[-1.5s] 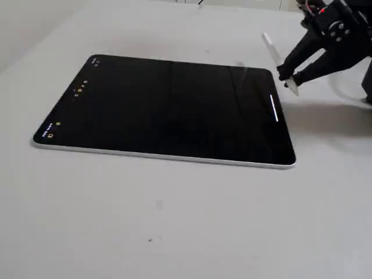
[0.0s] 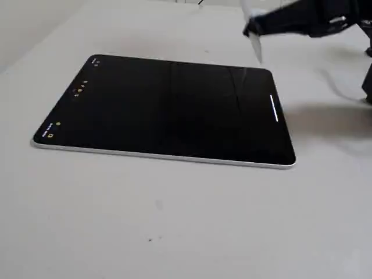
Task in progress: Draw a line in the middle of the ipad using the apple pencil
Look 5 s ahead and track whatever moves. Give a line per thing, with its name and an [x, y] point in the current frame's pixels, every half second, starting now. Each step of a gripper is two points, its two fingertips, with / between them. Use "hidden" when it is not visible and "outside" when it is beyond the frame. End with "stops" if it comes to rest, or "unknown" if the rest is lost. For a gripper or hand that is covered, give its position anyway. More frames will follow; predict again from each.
white Apple Pencil: [251, 24] [184, 31] [146, 37] [129, 44] [125, 46] [131, 47] [150, 48] [171, 48] [192, 49] [196, 49] [196, 49]
black robot gripper: [249, 26]/[247, 33] [184, 40]/[183, 47] [148, 52]/[147, 59] [132, 62]/[131, 69] [129, 65]/[128, 73] [136, 67]/[135, 74] [154, 68]/[153, 75] [174, 69]/[173, 76] [194, 70]/[193, 77] [198, 70]/[197, 77] [198, 70]/[197, 77]

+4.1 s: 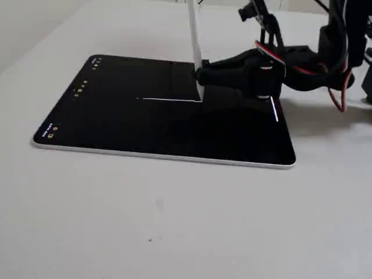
white Apple Pencil: [196, 49] [196, 49] [196, 49] [183, 13] hidden hidden [301, 28] [297, 55] stops
black robot gripper: [198, 70]/[197, 77] [198, 70]/[197, 77] [198, 70]/[197, 77] [183, 28]/[182, 34] outside outside [301, 34]/[309, 47] [296, 61]/[305, 72] stops

